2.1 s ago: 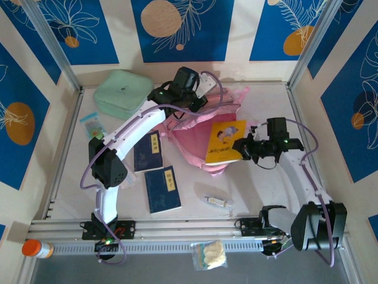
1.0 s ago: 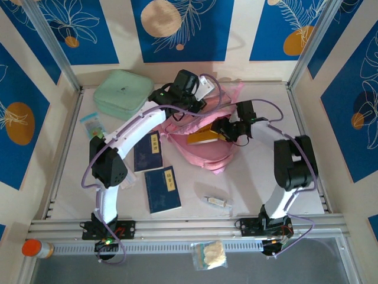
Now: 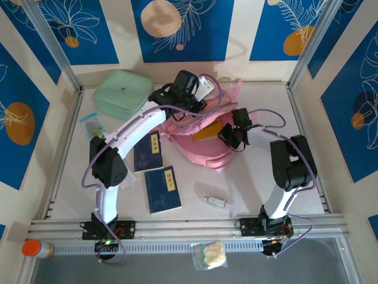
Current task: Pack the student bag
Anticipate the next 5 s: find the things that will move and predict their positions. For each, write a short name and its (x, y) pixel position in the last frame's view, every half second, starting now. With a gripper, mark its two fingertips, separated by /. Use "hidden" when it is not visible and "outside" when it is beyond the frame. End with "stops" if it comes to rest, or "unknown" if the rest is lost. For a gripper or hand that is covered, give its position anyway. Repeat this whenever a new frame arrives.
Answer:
blue book with yellow label: (162, 189) (162, 189) (162, 189) (162, 189) (162, 189) (162, 189) (161, 190) (160, 190) (159, 190) (158, 189) (161, 182)
robot's left gripper: (203, 102)/(203, 102) (202, 101)/(202, 101) (200, 119)/(201, 120) (175, 134)/(185, 137) (142, 178)/(154, 176) (141, 190)/(152, 187) (146, 191)/(155, 188) (145, 192)/(153, 190) (144, 193)/(152, 191) (144, 193)/(152, 191) (141, 188)/(151, 185)
robot's right gripper: (222, 138)/(222, 138) (222, 131)/(222, 131) (233, 143)/(236, 145) (215, 164)/(223, 166) (187, 183)/(199, 183) (175, 183)/(185, 183) (172, 185)/(182, 185) (168, 187)/(177, 186) (165, 184)/(173, 183) (168, 184)/(170, 184) (170, 182)/(171, 182)

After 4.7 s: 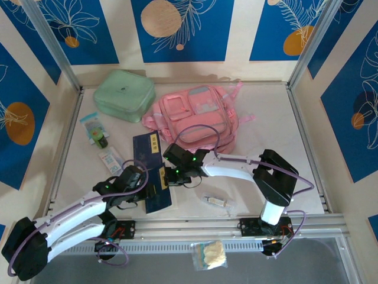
blue book with yellow label: (158, 189) (164, 177) (172, 158) (180, 139) (179, 137) (181, 132) (181, 132) (209, 131) (236, 136) (247, 141) (248, 142)
robot's left gripper: (143, 193)/(152, 190) (139, 180)/(150, 178) (148, 161)/(160, 159) (167, 152)/(174, 150) (171, 149)/(172, 148) (175, 142)/(175, 142) (173, 143)/(174, 142) (165, 140)/(174, 140) (196, 136)/(205, 143) (213, 143)/(218, 150) (217, 147)/(217, 147)
robot's right gripper: (168, 183)/(169, 183) (172, 177)/(172, 177) (189, 150)/(189, 150) (195, 137)/(195, 137) (193, 137)/(196, 139) (188, 143)/(192, 148) (193, 146)/(193, 146) (215, 144)/(215, 145) (242, 149)/(242, 150) (249, 152)/(250, 153) (249, 153)/(250, 154)

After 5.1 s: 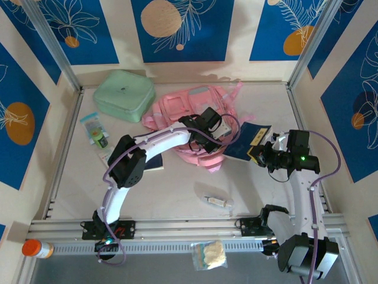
blue book with yellow label: (247, 142) (241, 144) (213, 146) (199, 127) (198, 128) (197, 122) (196, 118) hidden hidden hidden hidden
robot's left gripper: (217, 147)/(217, 148) (209, 130)/(209, 130) (204, 120)/(204, 120) (203, 115)/(203, 115) (202, 115)/(202, 115) (203, 116)/(203, 116) (202, 115)/(202, 115) (200, 130)/(203, 132) (167, 145)/(175, 148) (134, 156)/(144, 154) (130, 159)/(139, 155)
robot's right gripper: (249, 153)/(250, 154) (248, 156)/(248, 156) (218, 158)/(219, 158) (205, 136)/(207, 138) (209, 148)/(210, 149) (205, 141)/(205, 141) (210, 135)/(210, 136) (221, 148)/(224, 150) (200, 167)/(205, 167) (164, 164)/(173, 163) (156, 160)/(167, 160)

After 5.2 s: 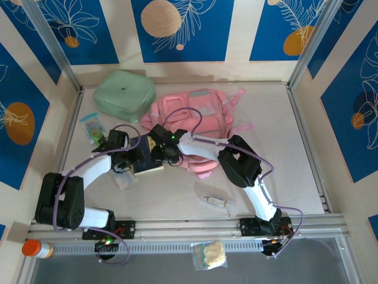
navy book with yellow label: (145, 153) (146, 156) (147, 161) (149, 167) (148, 167) (148, 167) (147, 167) (147, 166) (147, 166) (148, 166) (160, 149)
robot's left gripper: (131, 161)/(140, 157) (135, 166)/(142, 162) (134, 182)/(142, 178) (136, 182)/(143, 178) (136, 182)/(144, 178) (136, 182)/(144, 177) (136, 181)/(144, 177) (136, 181)/(144, 177) (136, 181)/(144, 177) (133, 177)/(142, 172) (132, 159)/(141, 153)
robot's right gripper: (157, 159)/(168, 159) (155, 162)/(165, 161) (163, 184)/(172, 182) (160, 173)/(170, 172) (162, 171)/(173, 170) (159, 172)/(170, 170) (155, 169)/(165, 167) (155, 167)/(163, 166) (157, 168)/(161, 167) (155, 167)/(155, 167) (169, 153)/(170, 153)

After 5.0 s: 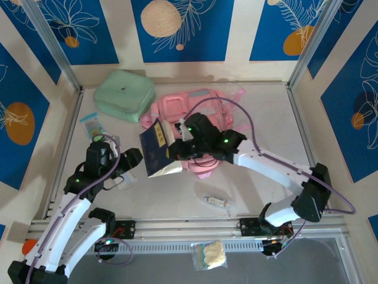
navy book with yellow label: (160, 149) (170, 140) (176, 134) (178, 131) (180, 129) (183, 131) (208, 133) (233, 138) (237, 140) (239, 140) (242, 141)
robot's left gripper: (131, 159)/(141, 154) (159, 149)/(165, 144) (168, 145)/(170, 143) (170, 142)/(171, 141) (176, 139)/(177, 139) (175, 142)/(175, 141) (171, 139)/(180, 142) (190, 138)/(199, 147) (196, 137)/(204, 147) (200, 138)/(202, 141) (198, 130)/(198, 131)
robot's right gripper: (169, 153)/(169, 153) (185, 142)/(185, 142) (188, 143)/(188, 143) (190, 145)/(198, 147) (187, 141)/(192, 145) (192, 145)/(193, 145) (218, 141)/(219, 142) (239, 151)/(239, 152) (241, 151)/(242, 152) (243, 151)/(244, 151) (245, 153)/(246, 154)

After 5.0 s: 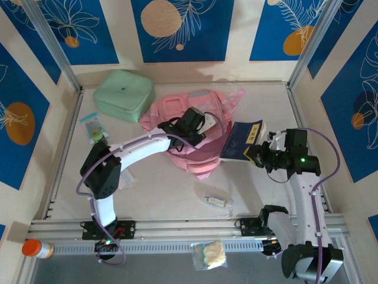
pink backpack: (192, 129) (191, 136) (191, 141) (191, 141) (191, 141) (192, 141) (192, 141) (192, 141) (192, 140) (192, 137) (188, 125)
yellow book: hidden (198, 129) hidden (196, 138) (196, 138) hidden hidden hidden hidden hidden hidden
navy book with yellow label: (242, 141) (229, 145) (201, 140) (196, 137) (196, 134) hidden hidden hidden hidden hidden hidden
robot's left gripper: (198, 130)/(198, 131) (194, 125)/(194, 126) (193, 120)/(193, 121) (193, 120)/(193, 121) (193, 121)/(193, 122) (197, 126)/(197, 126) (182, 136)/(192, 139) (144, 148)/(153, 143) (149, 148)/(156, 142) (155, 141)/(155, 140) (160, 138)/(160, 138)
robot's right gripper: (246, 153)/(246, 154) (232, 164)/(233, 164) (206, 147)/(207, 148) (214, 149)/(218, 152) (208, 152)/(209, 152) (215, 146)/(217, 147) (227, 161)/(231, 163) (206, 181)/(212, 182) (201, 179)/(207, 181) (204, 174)/(210, 177) (216, 149)/(222, 151)

